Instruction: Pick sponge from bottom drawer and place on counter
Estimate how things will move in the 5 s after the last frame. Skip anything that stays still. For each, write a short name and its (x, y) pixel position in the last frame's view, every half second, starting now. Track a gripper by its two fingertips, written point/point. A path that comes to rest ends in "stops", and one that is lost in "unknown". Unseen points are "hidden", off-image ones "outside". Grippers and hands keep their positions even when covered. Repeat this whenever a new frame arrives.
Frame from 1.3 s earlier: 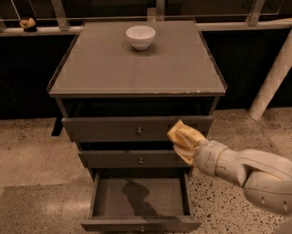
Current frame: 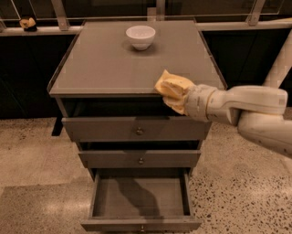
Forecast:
yellow sponge: (172, 86) (167, 70) (162, 53) (162, 65) (162, 69) (162, 60) (161, 57) (160, 58) (159, 60) (158, 63) (157, 66)
robot gripper: (165, 80)/(163, 98) (159, 64)/(159, 83) (154, 48)/(156, 68) (154, 60)/(156, 79) (154, 64)/(156, 83) (154, 54)/(156, 73) (154, 51)/(156, 69) (154, 53)/(155, 70) (153, 50)/(155, 73) (154, 45)/(155, 77) (154, 41)/(156, 81)

